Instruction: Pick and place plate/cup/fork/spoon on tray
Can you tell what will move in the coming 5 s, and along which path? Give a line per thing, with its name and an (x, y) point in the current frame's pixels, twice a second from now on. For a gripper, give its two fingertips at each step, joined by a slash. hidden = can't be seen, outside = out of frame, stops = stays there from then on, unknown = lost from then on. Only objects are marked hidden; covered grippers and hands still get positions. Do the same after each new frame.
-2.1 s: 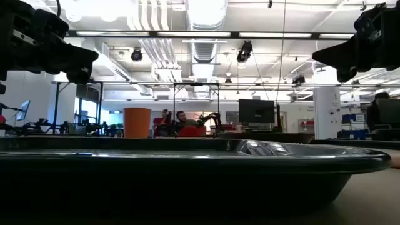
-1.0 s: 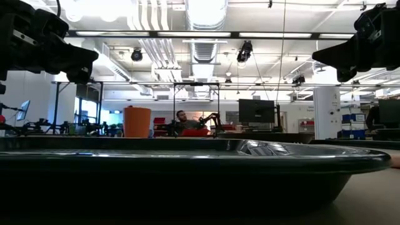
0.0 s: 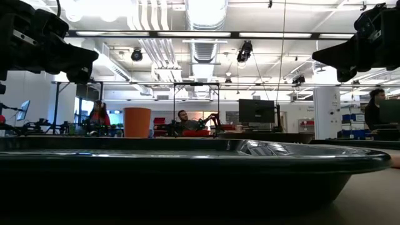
left gripper: (98, 55)/(97, 57) (98, 55)/(97, 57) (98, 55)/(97, 57) (103, 45)/(101, 47) (84, 0)/(81, 4) (81, 0)/(78, 1) (100, 1)/(97, 3) (125, 11)/(123, 20) (132, 36)/(130, 39) (133, 72)/(132, 72) (133, 103)/(134, 100)
right gripper: (312, 55)/(313, 58) (313, 52)/(313, 55) (313, 44)/(313, 47) (315, 29)/(315, 32) (317, 22)/(317, 25) (317, 22)/(317, 25) (317, 22)/(317, 25) (317, 22)/(317, 25) (318, 21)/(317, 25) stops

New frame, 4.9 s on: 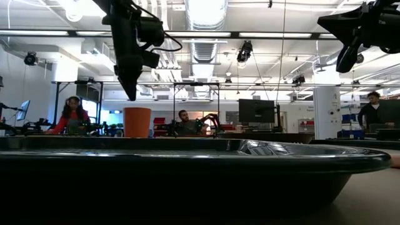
orange cup: (137, 126) (137, 126) (129, 126) (104, 93) (62, 64) (41, 89) (35, 111) (36, 115) (40, 114) (39, 114) (34, 107)
left gripper: (133, 101)/(134, 97) (131, 111)/(133, 109) (129, 120)/(131, 117) (103, 82)/(107, 80) (59, 48)/(66, 49) (35, 70)/(44, 70) (28, 94)/(38, 93) (29, 99)/(39, 97) (34, 97)/(43, 96) (33, 96)/(42, 94) (28, 94)/(38, 92)

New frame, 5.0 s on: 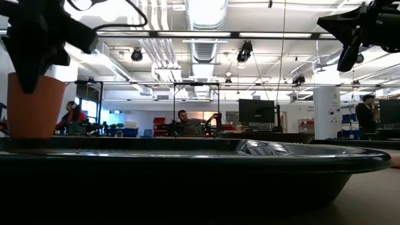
orange cup: (34, 107) (43, 118) stops
round black plate: (266, 138) (266, 138) (266, 138) (266, 138) (266, 138) (266, 138) (266, 138) (266, 138) (265, 137) (261, 133) (249, 121)
left gripper: (28, 94)/(38, 92) (37, 104)/(45, 103) (42, 103)/(51, 100) (63, 87)/(71, 85) (105, 62)/(108, 60) (110, 58)/(114, 55) (108, 51)/(113, 46) (103, 48)/(109, 42) (101, 50)/(106, 45) stops
right gripper: (319, 19)/(317, 22) (319, 19)/(317, 22) (319, 19)/(317, 22) (318, 20)/(316, 23) (312, 24)/(311, 27) (297, 40)/(295, 38) (279, 75)/(276, 72) (259, 118)/(256, 115) (261, 141)/(257, 137) (255, 141)/(252, 138) (244, 117)/(243, 116)

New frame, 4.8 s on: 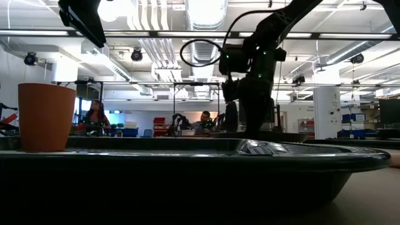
round black plate: (258, 138) (232, 87) (204, 52) (151, 59) (104, 65) (78, 85) (63, 104) (67, 130) (68, 133) (91, 134) (100, 134)
left gripper: (101, 48)/(106, 43) (95, 50)/(100, 46) (88, 47)/(93, 44) (71, 38)/(75, 34) (60, 35)/(62, 30) (57, 35)/(59, 28) stops
right gripper: (251, 139)/(249, 137) (231, 73)/(229, 73) (208, 26)/(206, 27) (162, 29)/(162, 31) (124, 39)/(126, 42) (97, 59)/(101, 62) (50, 64)/(59, 66) (54, 38)/(59, 36) (146, 87)/(145, 84) (167, 120)/(166, 117) (184, 133)/(183, 130)

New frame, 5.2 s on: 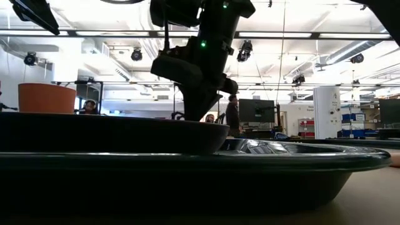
round black plate: (100, 134) (99, 134) (53, 132) (34, 132) stops
fork with peach handle: (354, 157) (354, 157) (354, 157) (354, 157) (354, 157) (354, 157) (354, 157) (354, 157) (354, 157) (354, 157) (343, 146)
right gripper: (191, 134)/(190, 131) (198, 154)/(196, 151) (163, 141)/(162, 137) (171, 138)/(169, 135) (214, 147)/(213, 143) (256, 127)/(254, 125) (288, 115)/(288, 113) (325, 130)/(336, 129) (320, 150)/(337, 150) (333, 158)/(346, 156) (328, 148)/(333, 145)

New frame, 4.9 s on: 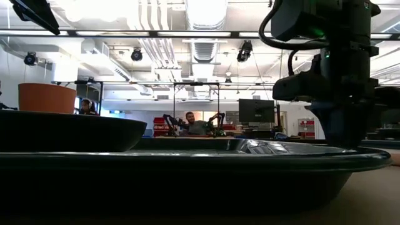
orange cup: (46, 118) (46, 118) (46, 118) (46, 118) (46, 118) (46, 118) (46, 118) (46, 118) (56, 117) (89, 117) (102, 116)
round black plate: (34, 132) (34, 132) (34, 132) (34, 132) (34, 132) (34, 132) (34, 132) (34, 132) (47, 131) (94, 127) (118, 125)
fork with peach handle: (354, 156) (301, 103) (244, 86) (173, 134) (174, 144) (177, 153) (177, 153) (177, 153) (200, 154) (296, 158) (341, 160)
glossy dark tray: (175, 175) (175, 175) (175, 175) (175, 175) (175, 175) (175, 175) (175, 175) (175, 175) (193, 177) (216, 184) (227, 188)
right gripper: (339, 159)/(344, 157) (281, 103)/(288, 99) (227, 87)/(239, 84) (168, 129)/(184, 134) (167, 145)/(183, 149) (170, 146)/(195, 153) (207, 148)/(221, 151) (244, 150)/(248, 150) (279, 164)/(284, 164) (357, 172)/(365, 172) (322, 110)/(327, 110)

